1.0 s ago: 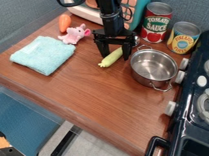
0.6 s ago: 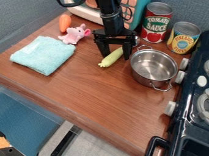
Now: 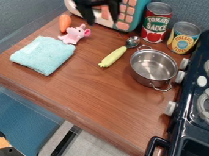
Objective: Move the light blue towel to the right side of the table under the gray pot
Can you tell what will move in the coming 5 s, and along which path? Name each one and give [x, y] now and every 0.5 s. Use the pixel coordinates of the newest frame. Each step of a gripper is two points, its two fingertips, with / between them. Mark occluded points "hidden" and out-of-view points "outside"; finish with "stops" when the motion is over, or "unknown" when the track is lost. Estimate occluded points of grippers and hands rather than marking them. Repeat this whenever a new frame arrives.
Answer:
light blue towel: [43, 55] [43, 55] [43, 55] [43, 55] [43, 55] [50, 60] [71, 79] [93, 90] [108, 98] [121, 104] [129, 108]
black robot gripper: [91, 24]/[115, 22] [51, 14]/[77, 10] [24, 22]/[50, 19] [25, 39]/[50, 37] [25, 55]/[50, 55] [33, 60]/[57, 62] [53, 76]/[77, 79] [78, 86]/[102, 92] [95, 91]/[121, 99] [109, 94]/[137, 104] [118, 96]/[147, 108]

